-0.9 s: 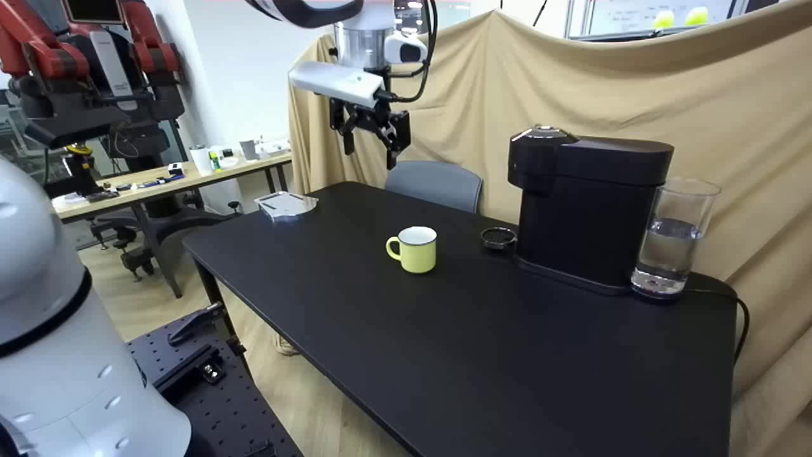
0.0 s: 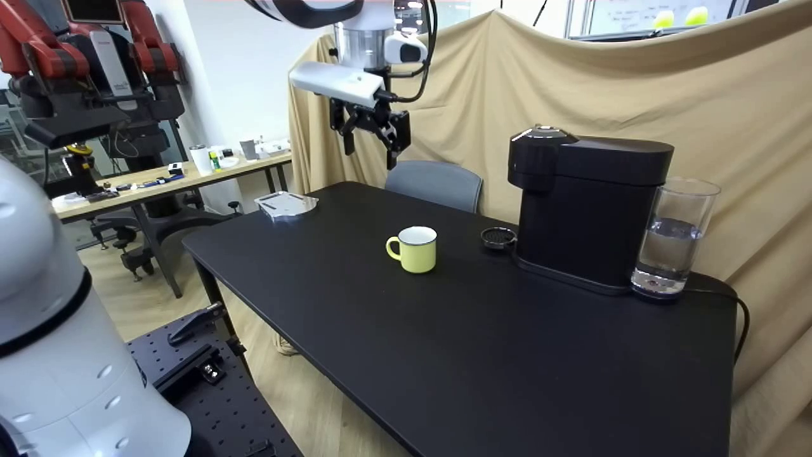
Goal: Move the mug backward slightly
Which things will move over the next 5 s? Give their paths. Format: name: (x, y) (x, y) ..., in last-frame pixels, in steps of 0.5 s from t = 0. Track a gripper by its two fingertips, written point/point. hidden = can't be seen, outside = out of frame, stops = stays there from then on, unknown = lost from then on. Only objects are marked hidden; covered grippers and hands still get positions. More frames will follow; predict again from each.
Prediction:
yellow mug: (415, 250) (415, 250) (415, 250) (415, 250) (415, 250) (414, 250) (404, 245) (393, 240) (378, 243) (362, 264) (353, 278)
black robot gripper: (349, 154)/(390, 169) (389, 186)/(428, 196) (420, 230)/(455, 237) (420, 232)/(453, 241) (421, 237)/(448, 244) (423, 243)/(437, 246) (415, 239)/(425, 241) (407, 235)/(413, 236) (393, 241)/(396, 241) (376, 263)/(379, 262) (366, 279)/(370, 277)

